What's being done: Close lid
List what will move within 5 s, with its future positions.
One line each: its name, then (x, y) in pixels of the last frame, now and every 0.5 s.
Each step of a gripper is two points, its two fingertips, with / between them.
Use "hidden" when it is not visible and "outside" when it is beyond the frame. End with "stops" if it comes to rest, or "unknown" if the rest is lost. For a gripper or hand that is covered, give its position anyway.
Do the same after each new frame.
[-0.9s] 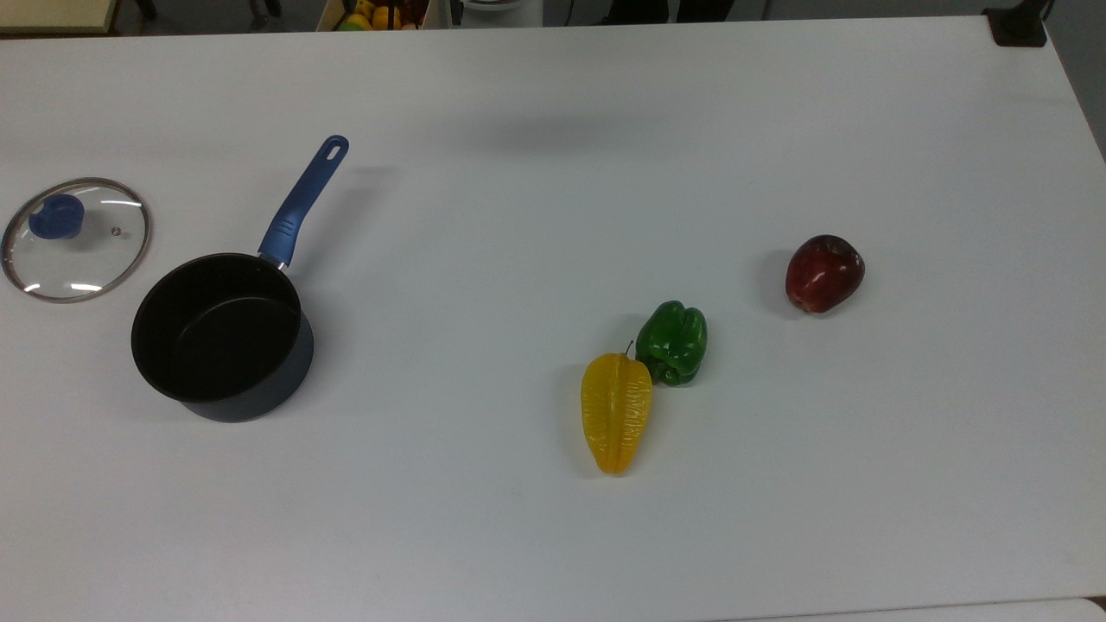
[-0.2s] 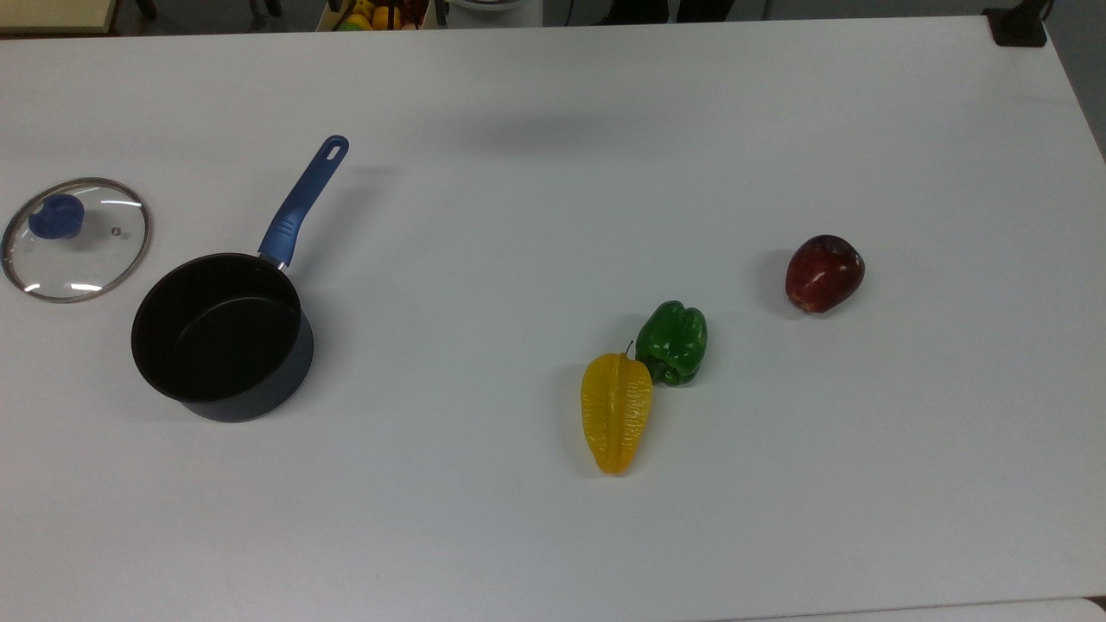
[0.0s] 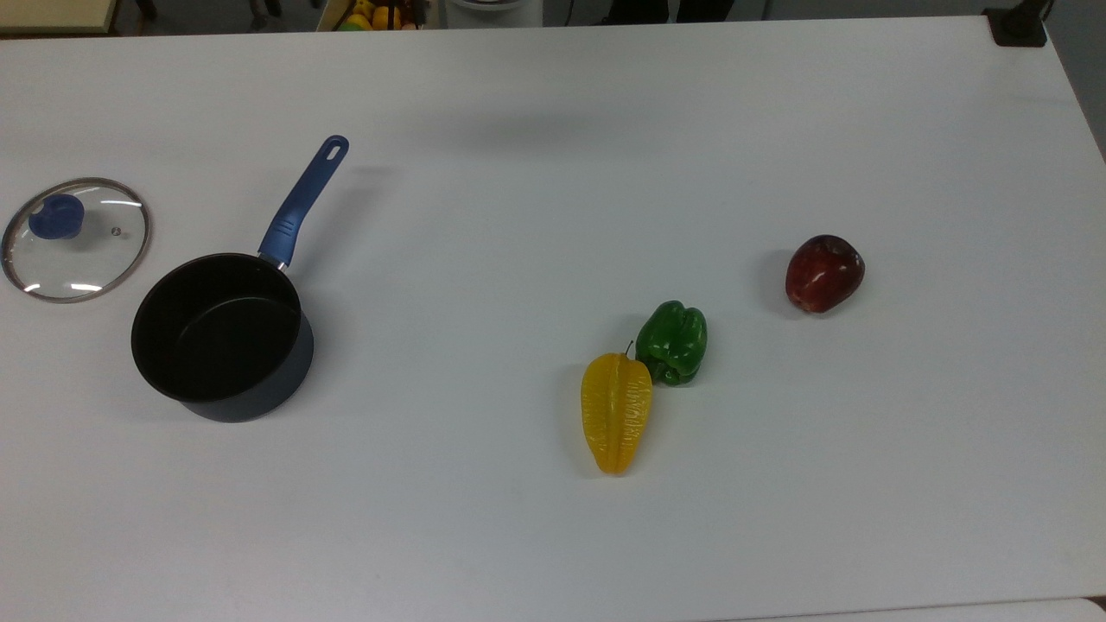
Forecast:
glass lid with blue knob: (76, 240) (76, 240) (76, 240) (76, 240) (76, 240) (76, 240) (74, 240) (63, 236) (64, 227) (139, 267) (201, 314)
gripper: (318, 3)/(413, 17) outside/(283, 14) (44, 74)/(121, 109) (25, 137)/(97, 165) (17, 178)/(85, 206) (19, 199)/(85, 227) (30, 201)/(83, 230) (37, 207)/(72, 229) (17, 182)/(51, 206) (106, 234)/(151, 255) (174, 281)/(225, 298)

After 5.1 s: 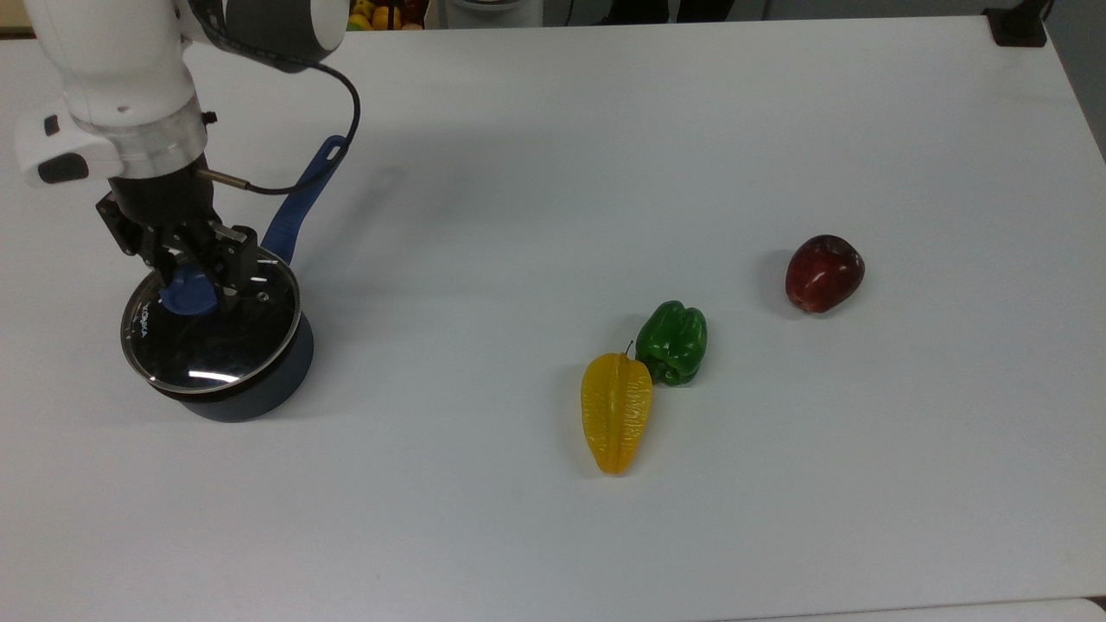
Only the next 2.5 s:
gripper: (176, 286)/(227, 303) (183, 303)/(232, 319) (182, 301)/(232, 317) (172, 294)/(237, 316) (172, 271)/(252, 299) (364, 170)/(453, 195)

